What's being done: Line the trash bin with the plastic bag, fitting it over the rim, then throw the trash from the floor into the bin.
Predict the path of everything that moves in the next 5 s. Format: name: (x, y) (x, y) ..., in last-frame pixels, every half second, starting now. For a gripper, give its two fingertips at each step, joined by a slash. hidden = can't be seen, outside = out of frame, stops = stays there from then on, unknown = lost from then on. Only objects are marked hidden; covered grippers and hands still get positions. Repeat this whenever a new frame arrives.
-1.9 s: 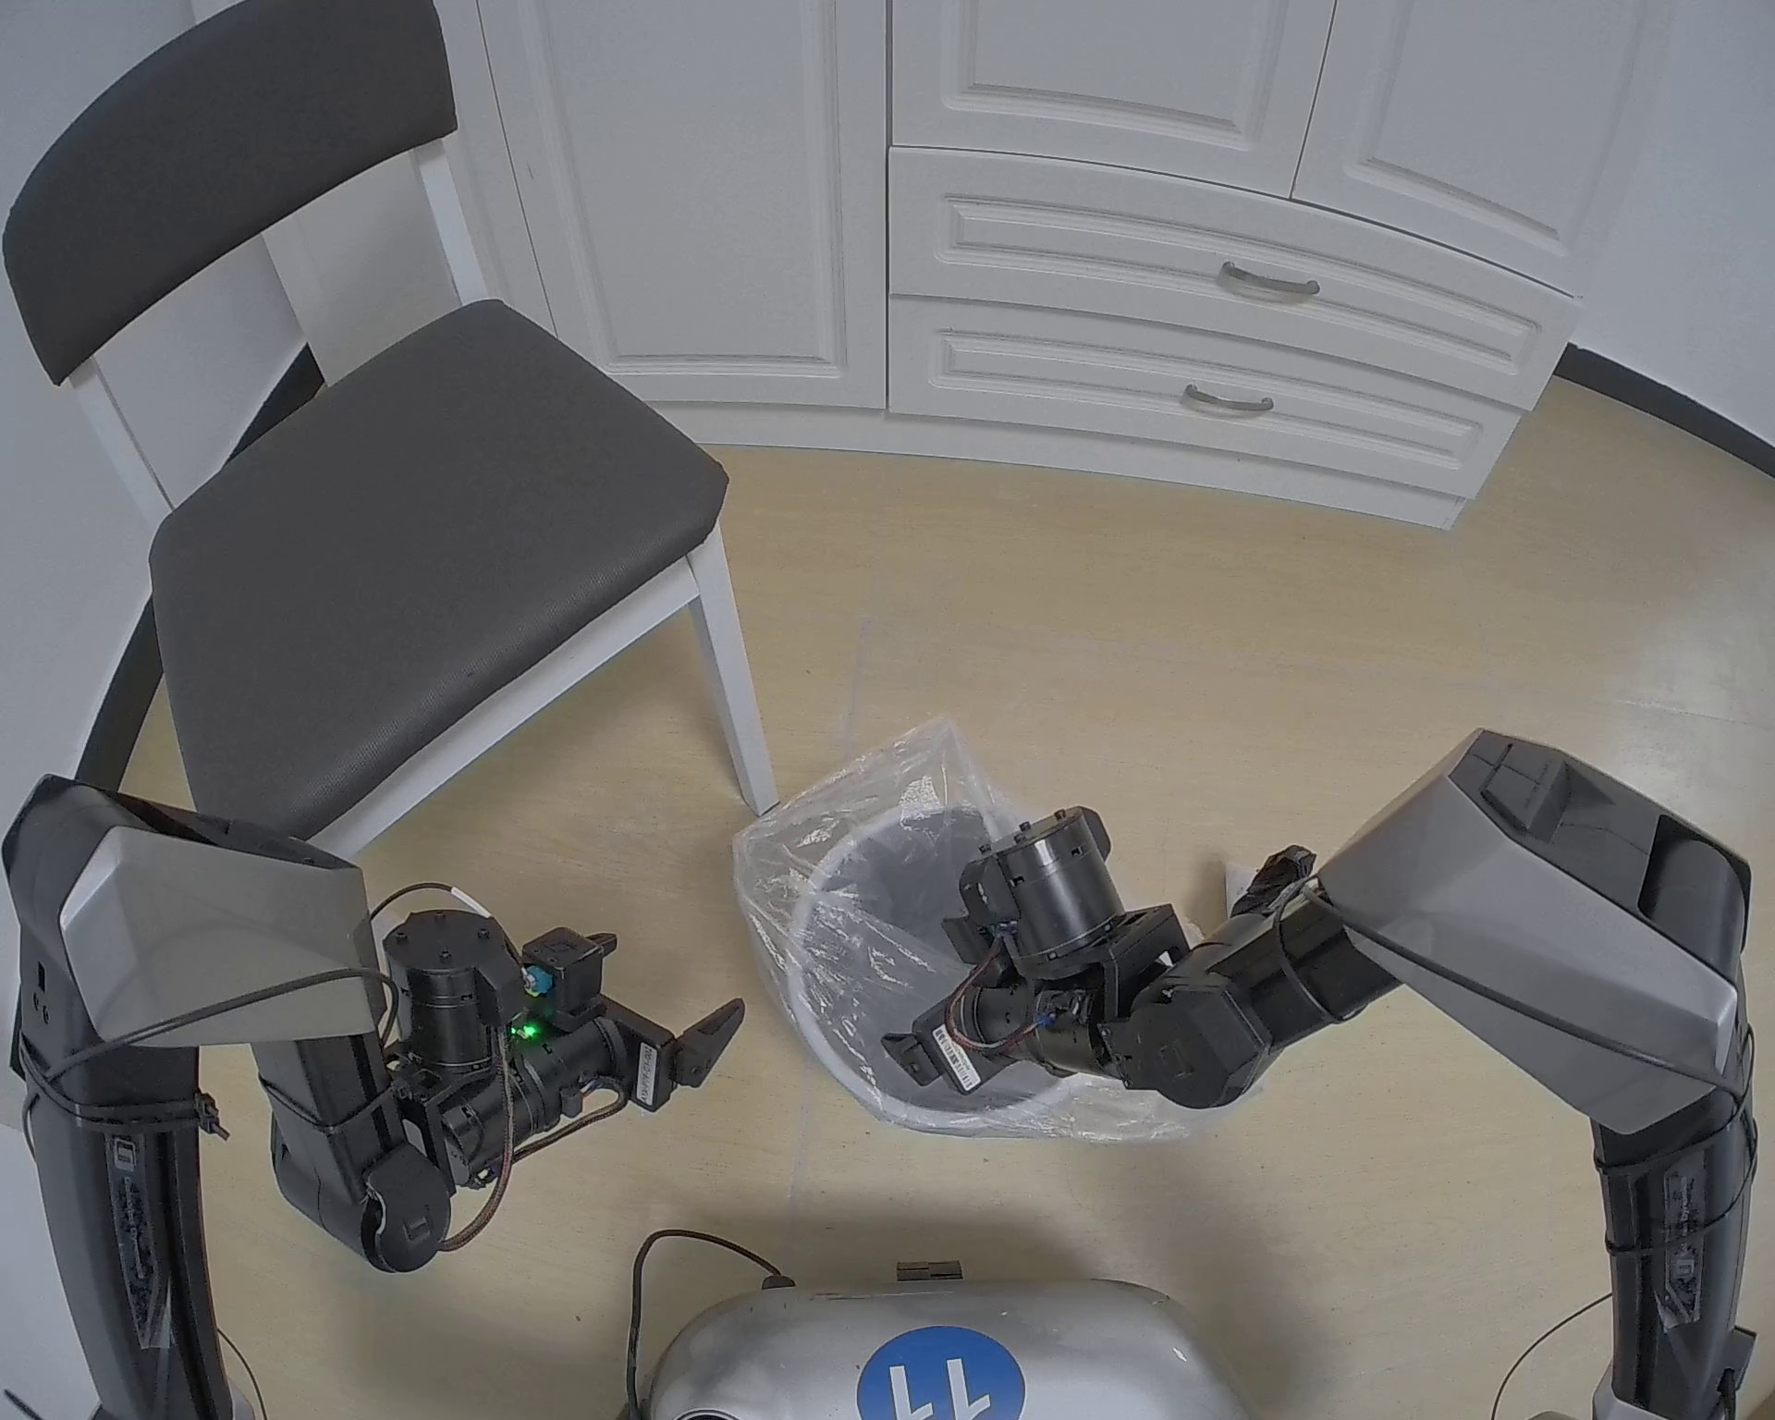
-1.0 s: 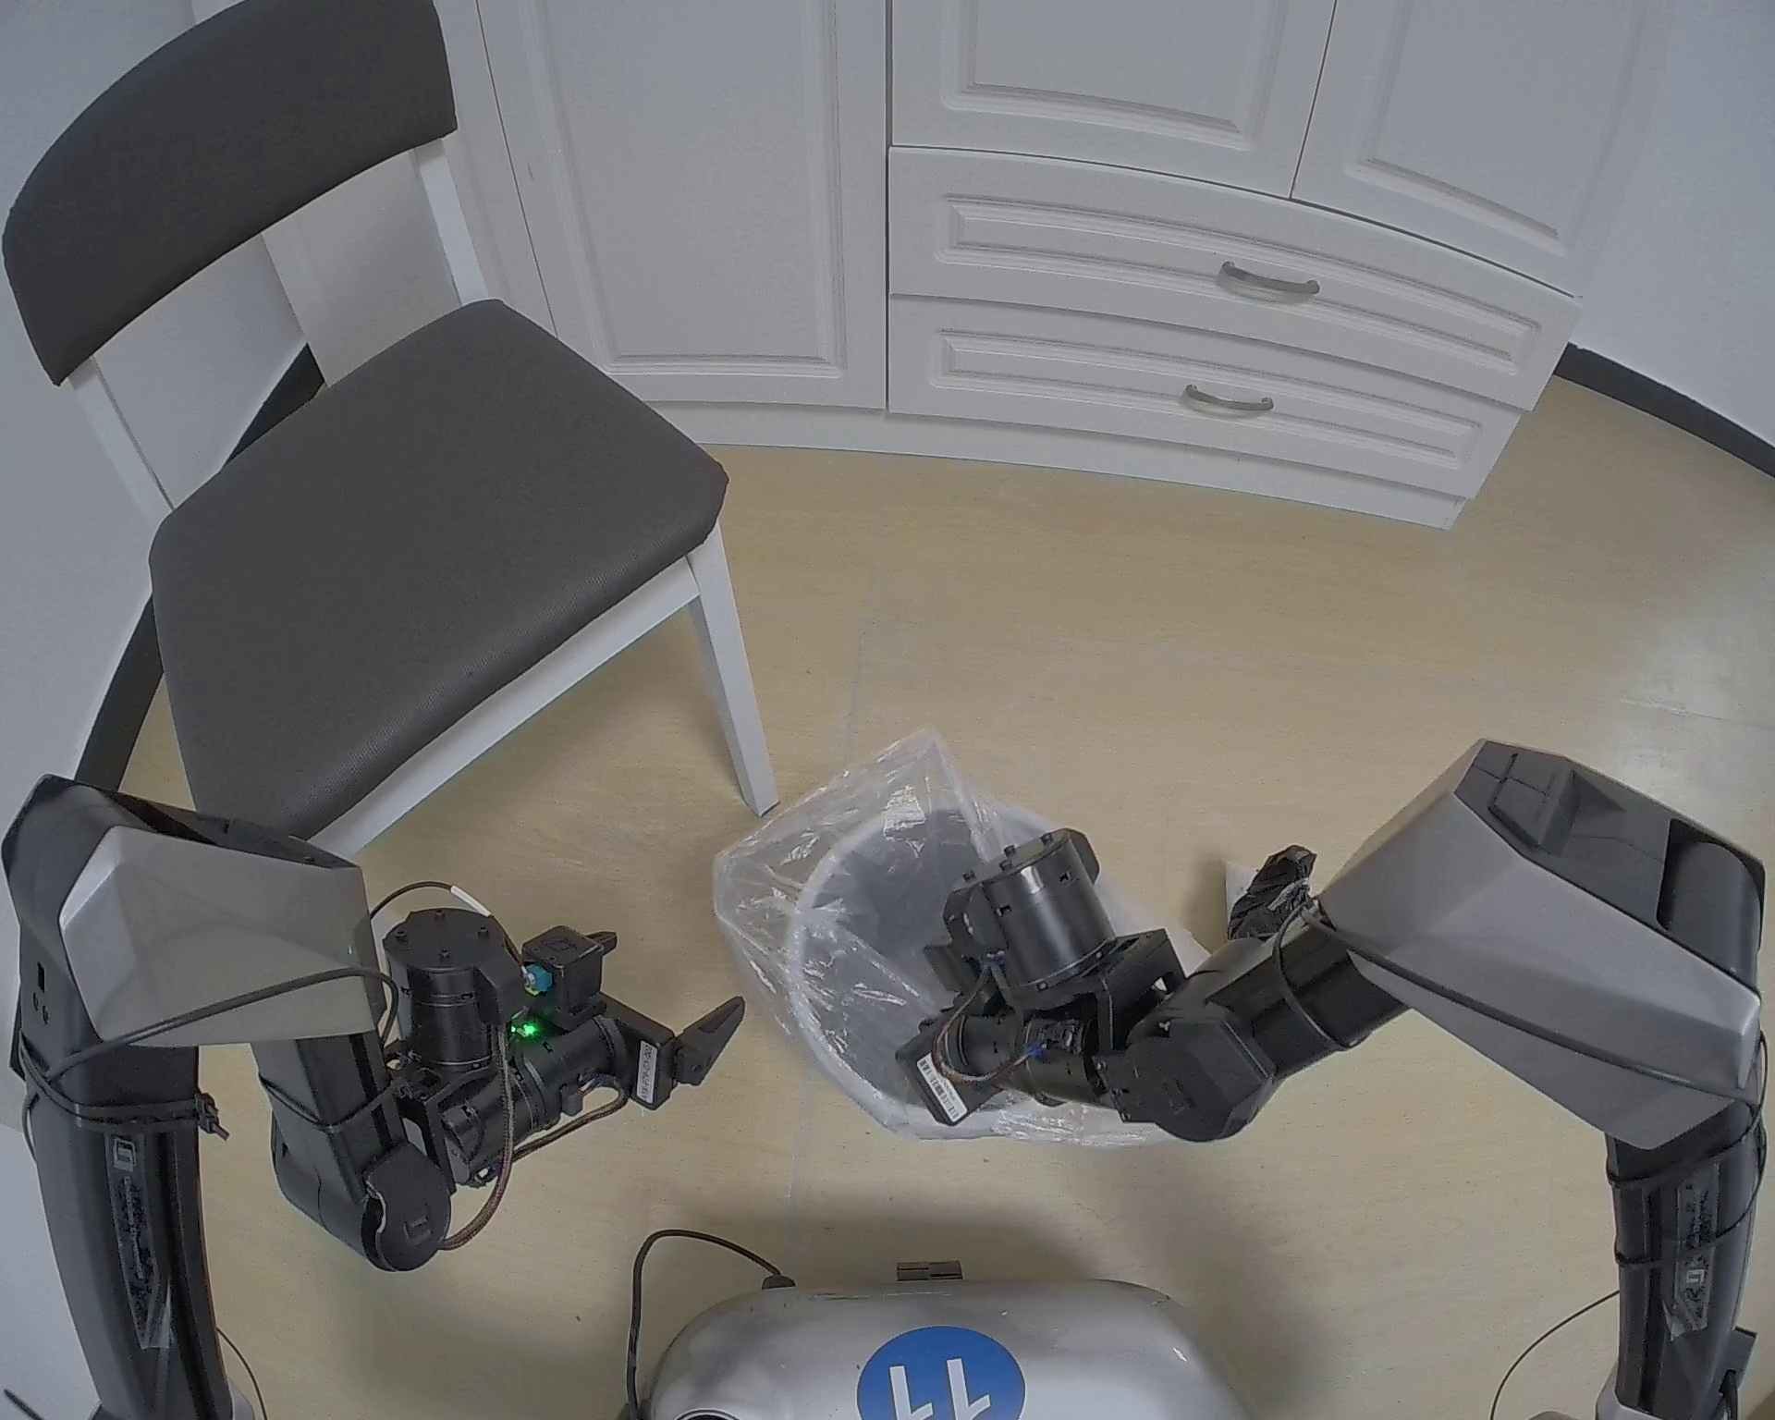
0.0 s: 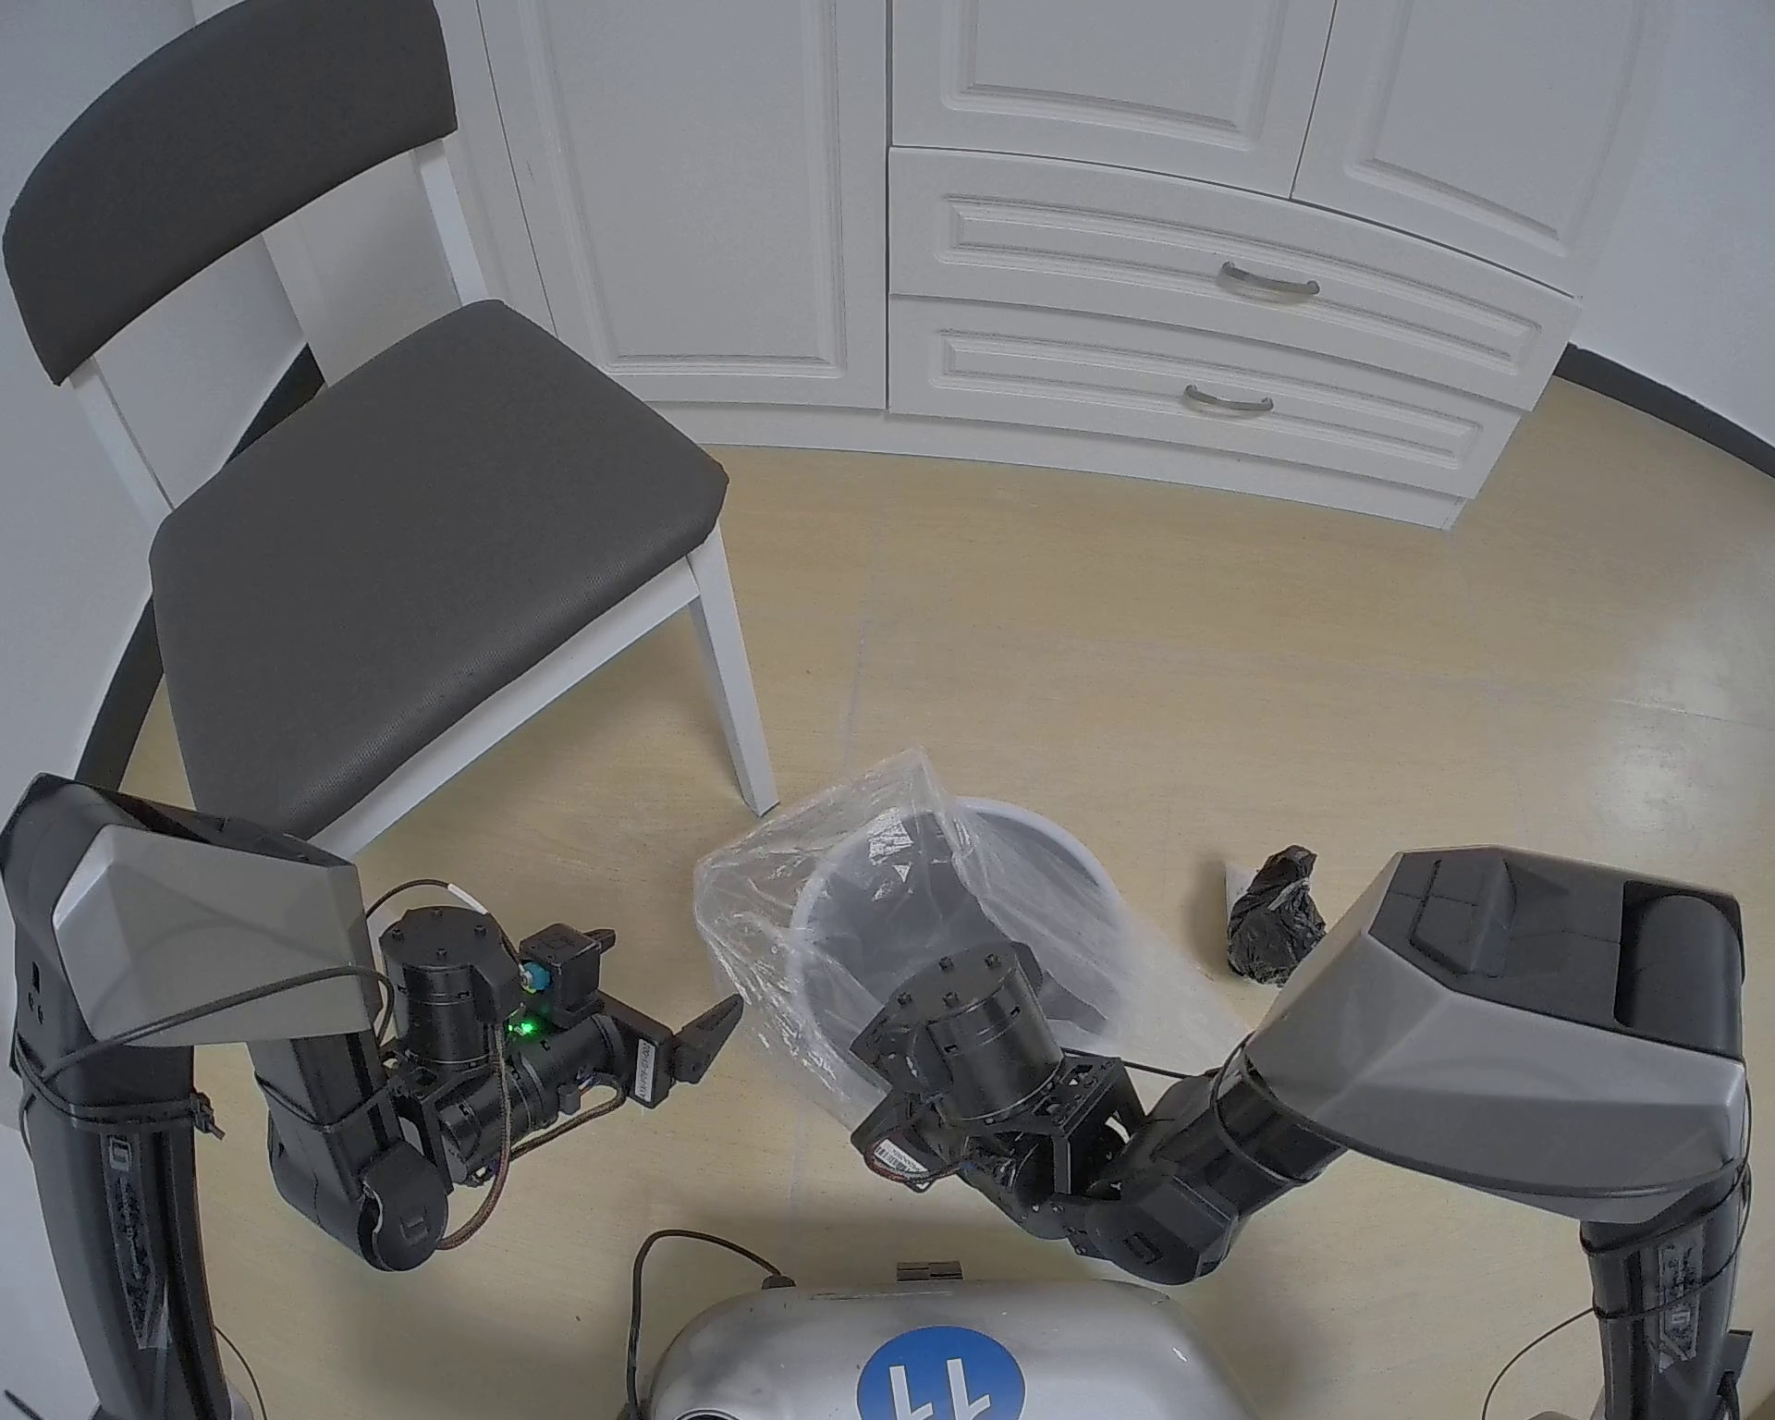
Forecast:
clear plastic bag: (946, 976) (943, 975) (941, 974) (940, 973) (940, 973) (962, 951) (968, 962) (968, 962) (955, 946) (942, 930) (940, 927)
robot's left gripper: (609, 942)/(731, 1003) (628, 953)/(752, 1020) (671, 994)/(792, 1058) (681, 1020)/(796, 1067) (657, 1013)/(772, 1061) (619, 957)/(740, 1011) (608, 933)/(731, 986) stops
robot's right gripper: (894, 1054)/(902, 1045) (851, 1081)/(960, 960) (910, 1029)/(1024, 914) (933, 1024)/(1045, 914) (936, 898)/(1058, 808) (951, 757)/(1076, 690) (984, 826)/(1099, 742) (991, 845)/(1070, 784) (1009, 707)/(1015, 703) (997, 698)/(1003, 695) (959, 778)/(1076, 707)

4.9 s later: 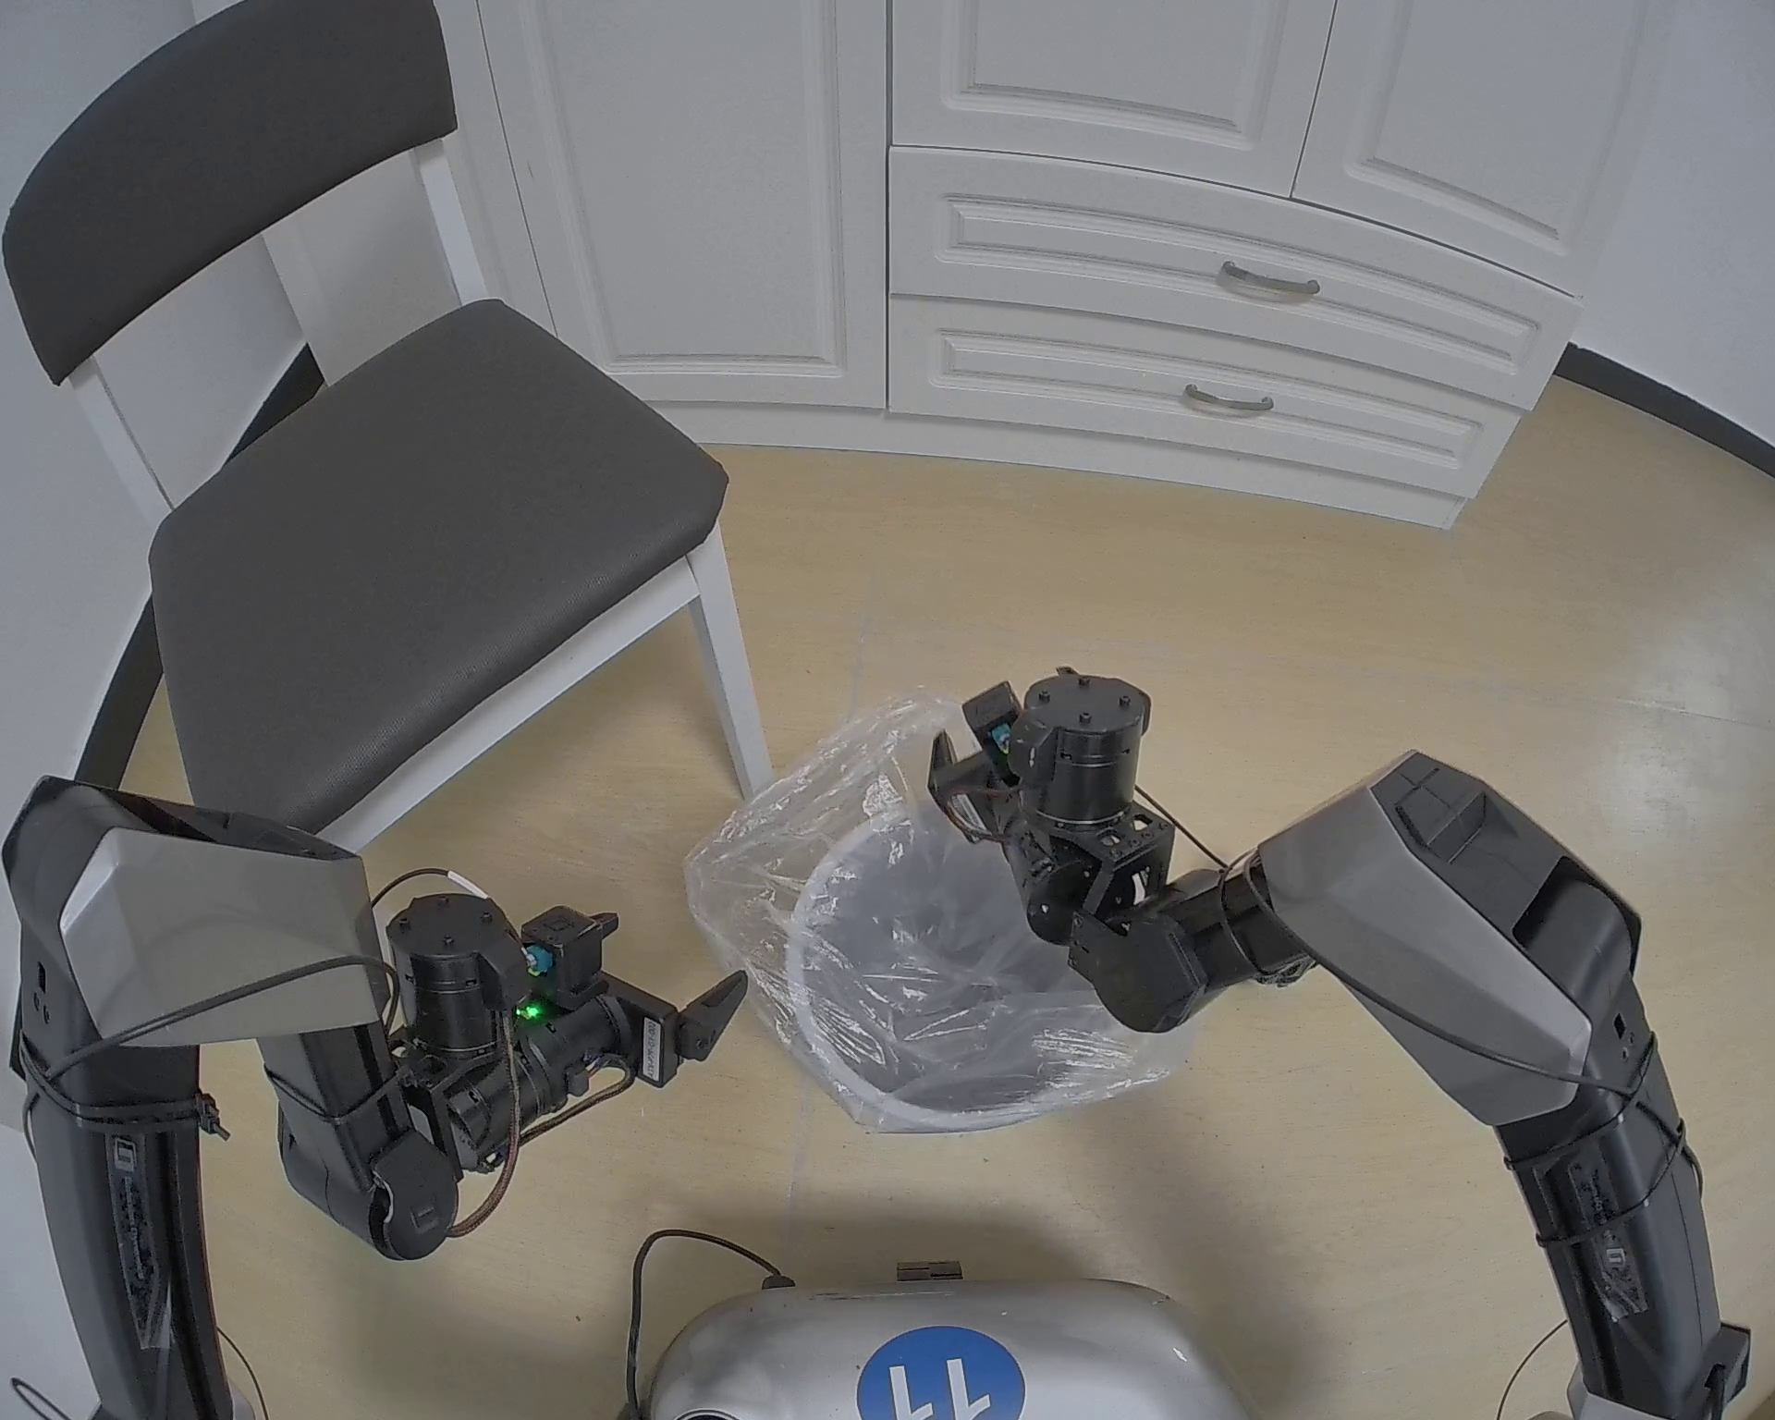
clear plastic bag: (937, 926) (948, 931) (957, 935) (960, 937) (960, 937) (963, 926) (967, 915) (966, 919) (961, 945) (961, 958) (962, 966)
robot's left gripper: (612, 925)/(736, 979) (623, 904)/(751, 961) (653, 808)/(785, 859) (634, 804)/(760, 846) (638, 817)/(763, 860) (640, 798)/(763, 831) (637, 789)/(759, 813) (640, 789)/(761, 812) (641, 825)/(758, 849) (628, 854)/(745, 881) (619, 866)/(740, 913)
robot's right gripper: (949, 739)/(1063, 679) (1045, 808)/(1174, 726) (1124, 864)/(1267, 795) (1124, 888)/(1265, 823) (1116, 938)/(1253, 859) (1155, 871)/(1284, 815) (1154, 814)/(1283, 775) (1156, 814)/(1278, 786) (1147, 858)/(1264, 829) (1162, 871)/(1280, 840) (1187, 921)/(1306, 866)

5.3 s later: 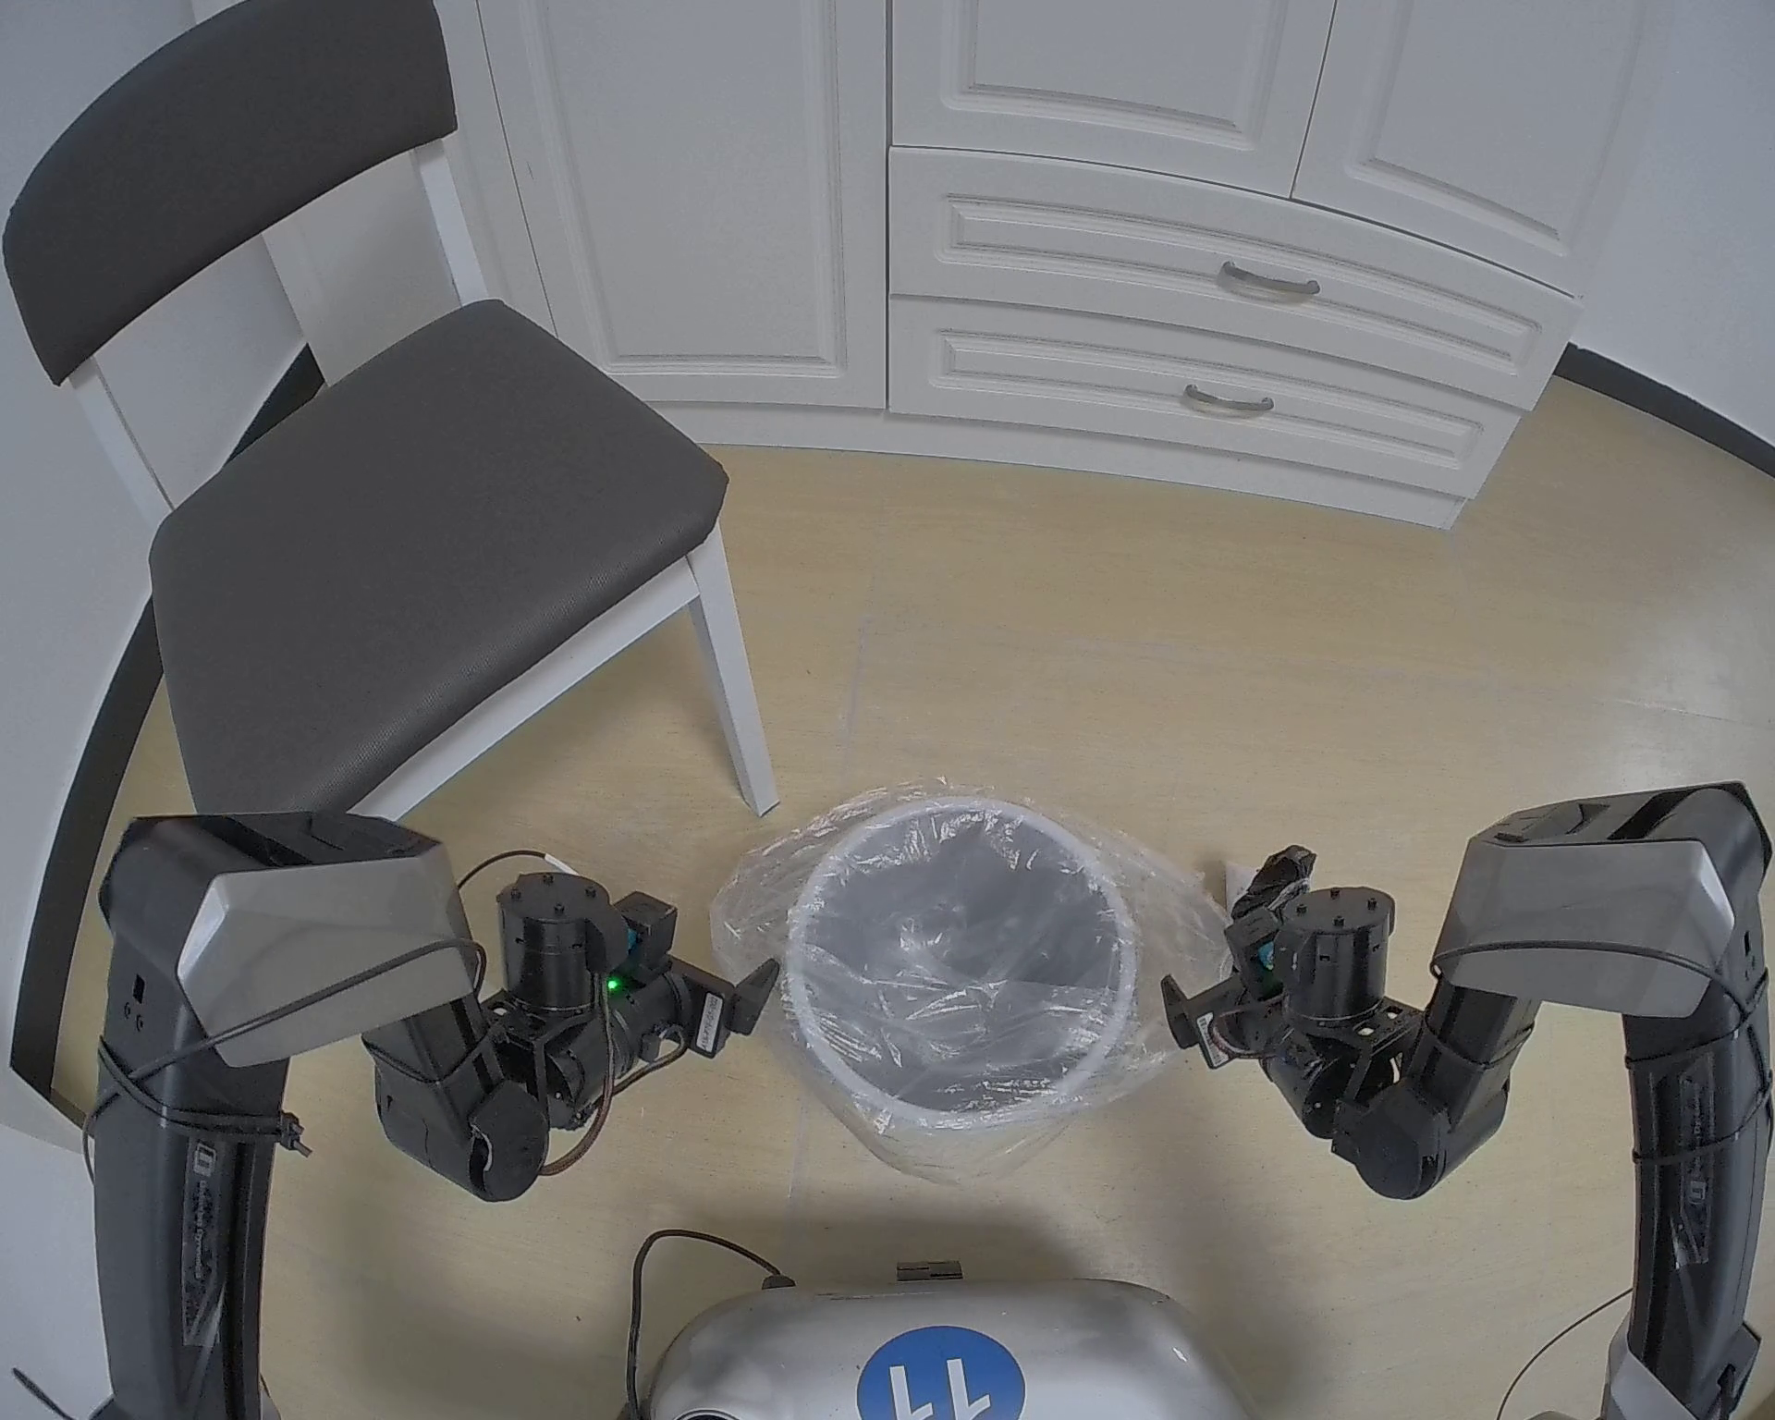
robot's left gripper: (648, 913)/(766, 965) (672, 978)/(783, 1032) (630, 952)/(739, 999) (604, 935)/(713, 979) (619, 925)/(731, 981) (577, 851)/(698, 911) (521, 778)/(643, 838) (474, 723)/(596, 782) (485, 733)/(607, 795) stops
robot's right gripper: (1175, 979)/(1288, 916) (1156, 1056)/(1259, 988) (1161, 1031)/(1265, 970) (1167, 1009)/(1272, 954) (1184, 989)/(1299, 918) (1076, 952)/(1205, 875) (947, 891)/(1070, 807) (941, 964)/(1048, 879) (1018, 1053)/(1110, 941) (992, 1132)/(1077, 1005) (917, 983)/(1029, 874)

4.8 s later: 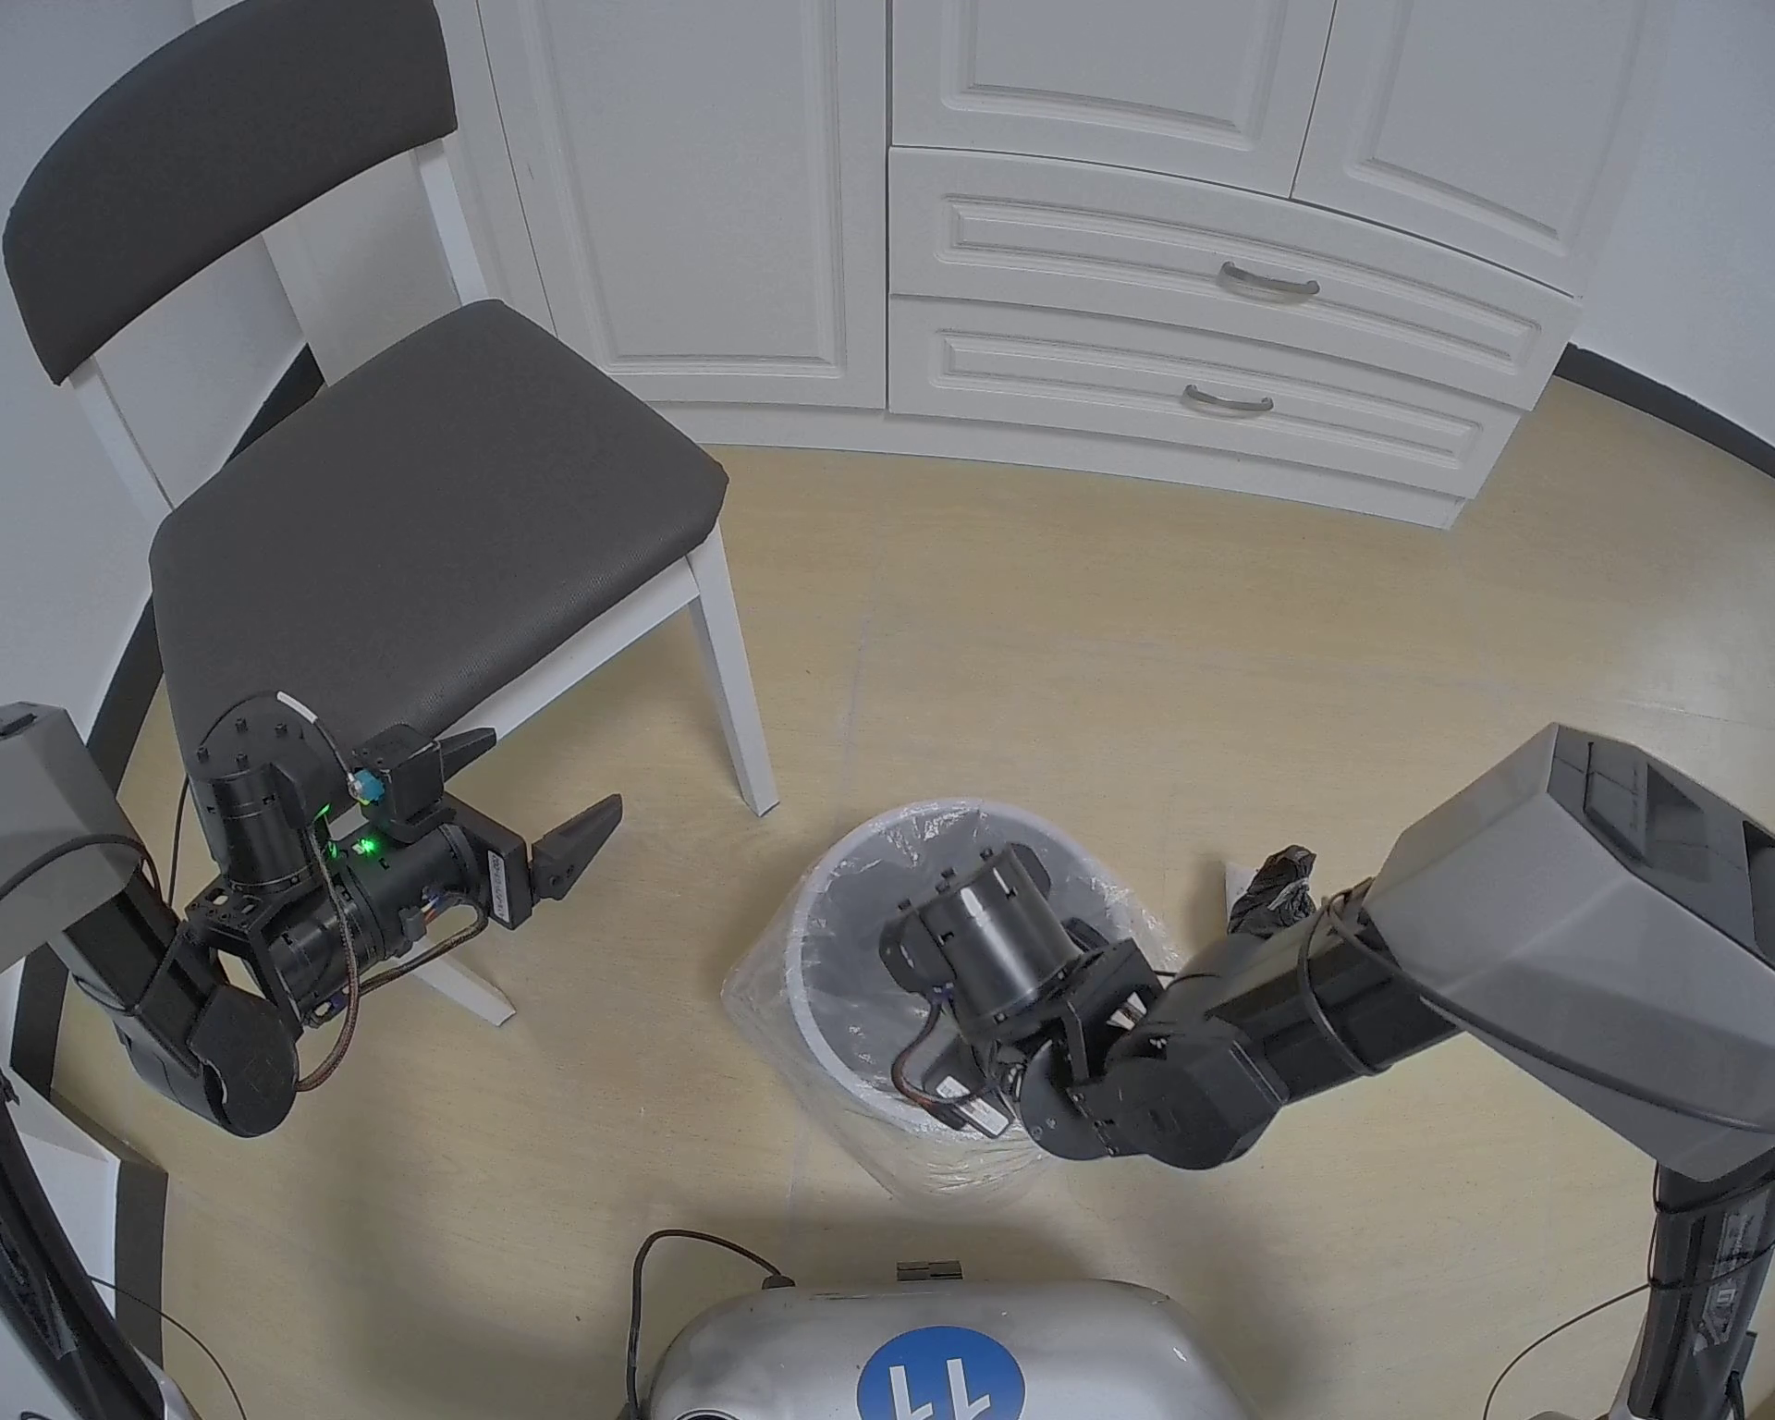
robot's left gripper: (488, 742)/(610, 803) (485, 739)/(607, 800) (484, 743)/(604, 804) (484, 745)/(605, 806) (484, 745)/(605, 806) (484, 745)/(605, 806) (484, 743)/(605, 804) (486, 746)/(607, 808) (542, 826)/(665, 902) (630, 951)/(748, 1020) (656, 940)/(767, 989)
robot's right gripper: (947, 1064)/(1046, 942) (952, 972)/(1059, 878) (954, 1076)/(1052, 969) (938, 1143)/(1029, 1027) (930, 1126)/(1025, 1009) (942, 1124)/(1036, 1010) (944, 1124)/(1033, 1021) (929, 1133)/(1019, 1025) (977, 1155)/(1084, 1026) (1167, 944)/(1314, 881) (1288, 829)/(1418, 799)

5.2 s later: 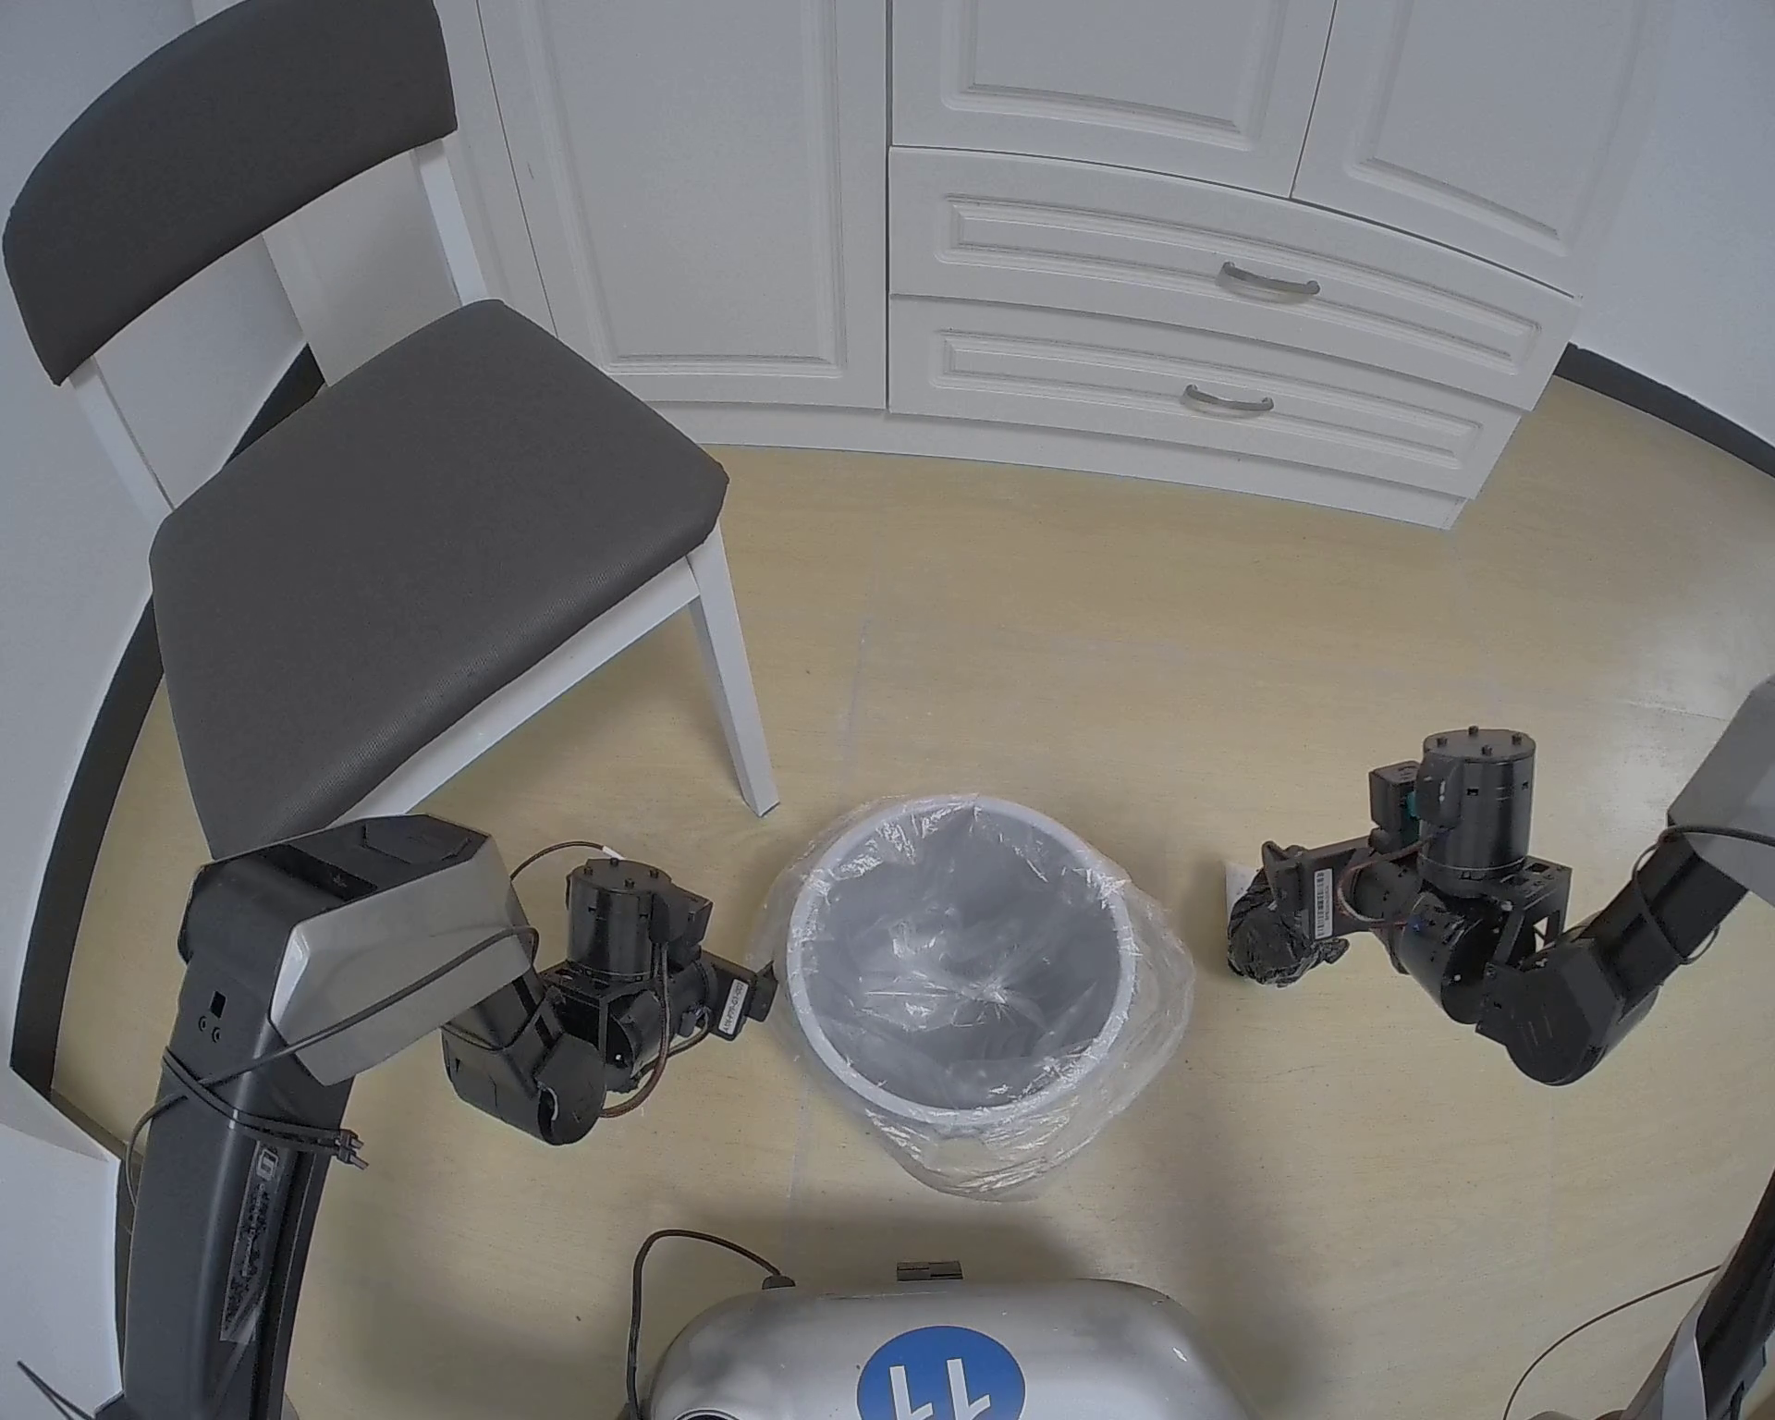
robot's left gripper: (660, 920)/(770, 967) (623, 939)/(744, 987) (548, 915)/(676, 957) (540, 896)/(669, 936) (546, 899)/(677, 940) (546, 898)/(677, 940) (541, 890)/(672, 930) (547, 901)/(677, 943) (553, 904)/(684, 946) (537, 893)/(670, 935) (479, 885)/(620, 927)
robot's right gripper: (1276, 849)/(1403, 818) (1236, 924)/(1354, 885) (1163, 993)/(1269, 952) (1090, 982)/(1187, 971) (1097, 1043)/(1196, 1037) (1097, 1029)/(1198, 1028) (1136, 1027)/(1243, 994) (1163, 1018)/(1268, 986) (1116, 1026)/(1215, 1025) (1147, 1020)/(1253, 1009) (1123, 1020)/(1225, 1013)

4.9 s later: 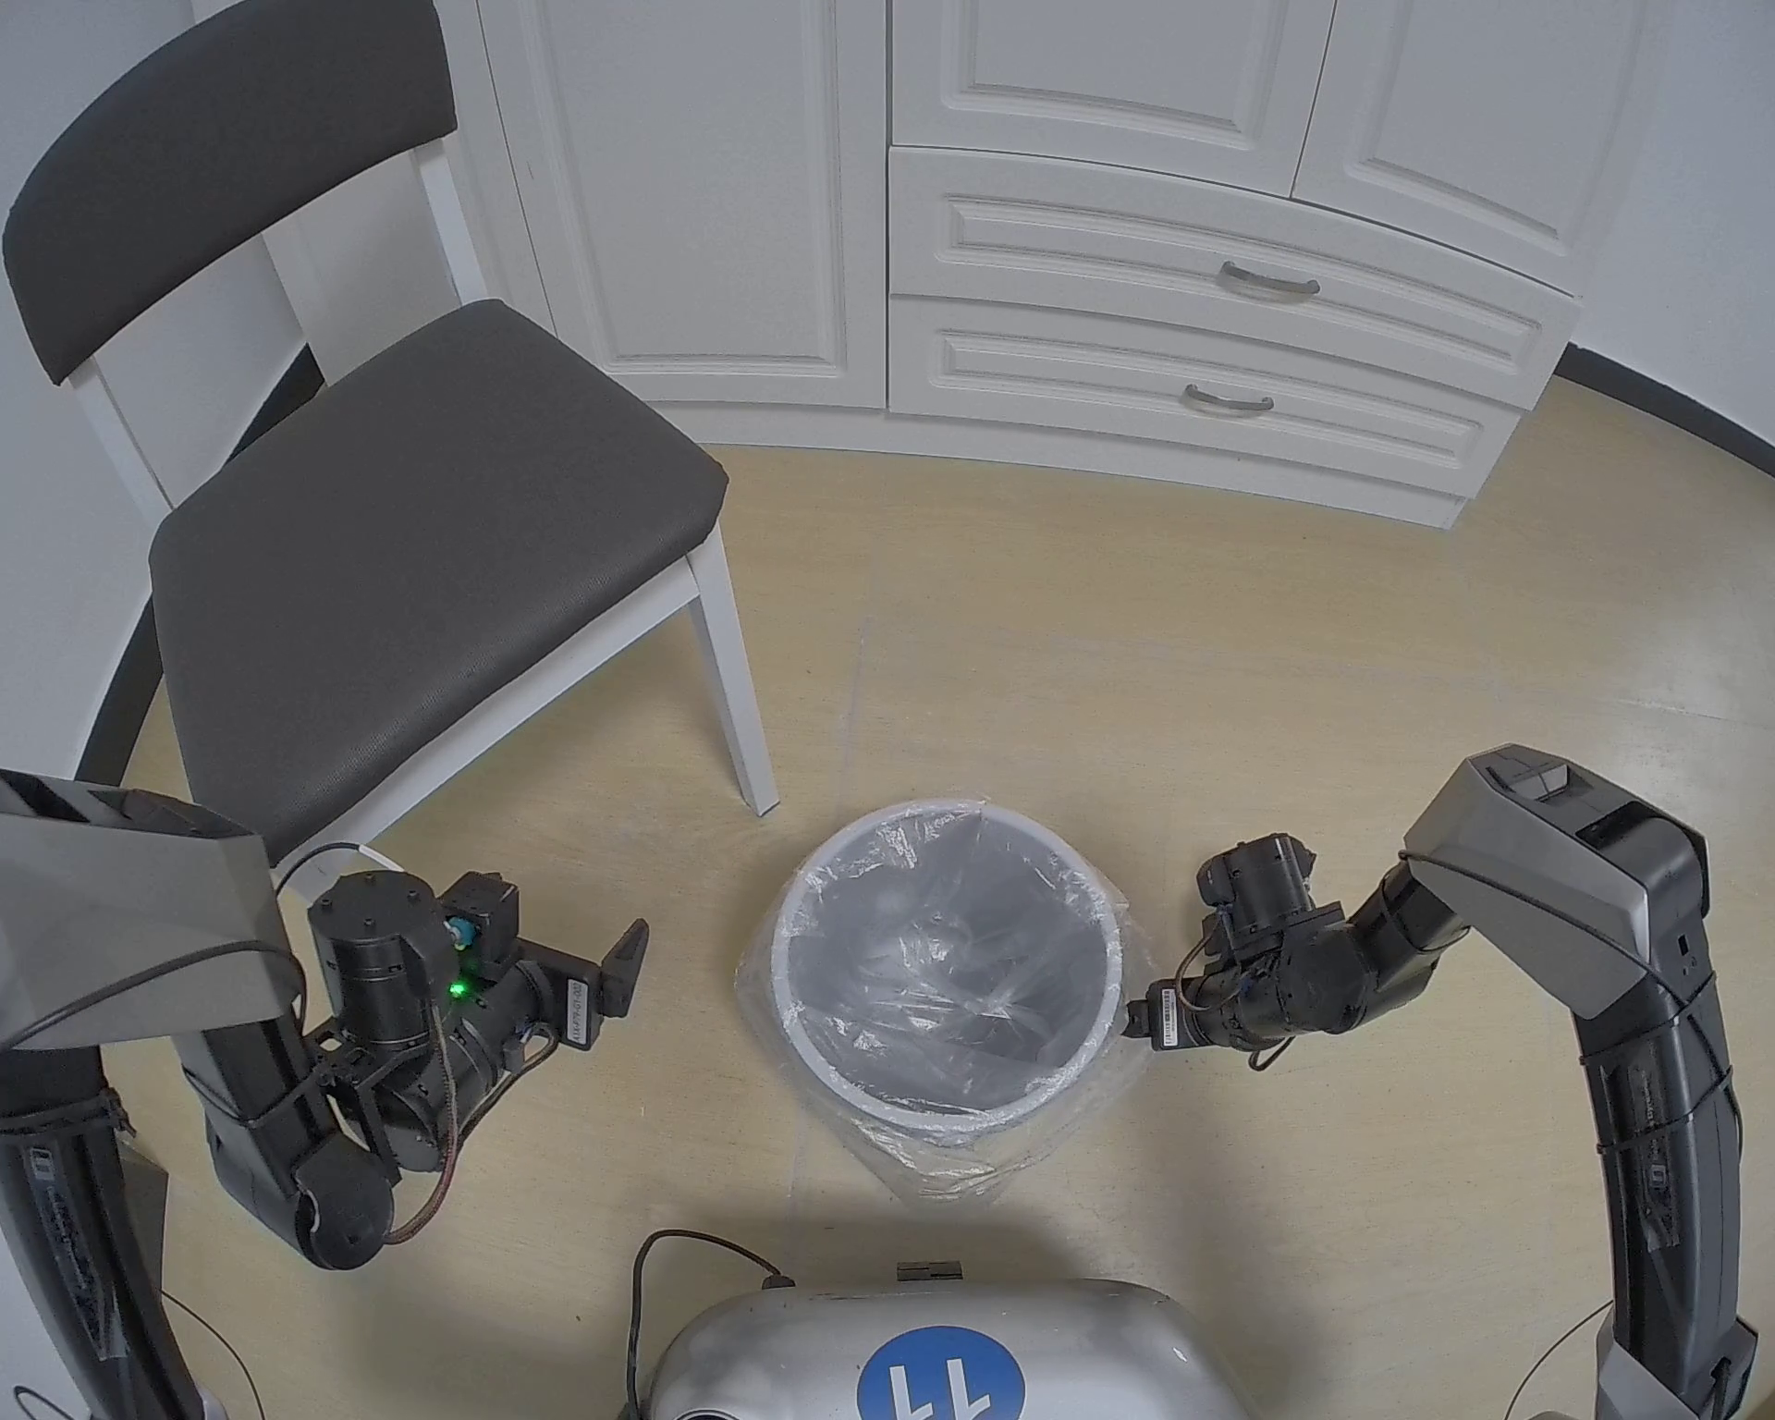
robot's left gripper: (496, 886)/(634, 929) (434, 906)/(576, 947) (491, 932)/(626, 964) (489, 926)/(623, 955) (477, 910)/(613, 938) (482, 914)/(620, 945) (489, 923)/(640, 972) (424, 861)/(590, 910) (315, 796)/(483, 848) (283, 801)/(452, 861) (274, 802)/(443, 861)
robot's right gripper: (1124, 1025)/(1227, 1015) (1145, 989)/(1252, 982) (1146, 954)/(1256, 942) (1098, 941)/(1202, 935) (1063, 976)/(1165, 979) (1124, 900)/(1231, 903) (1267, 812)/(1386, 780) (1375, 775)/(1488, 749) (1359, 771)/(1470, 760) (1397, 765)/(1511, 754) (1406, 752)/(1521, 758)

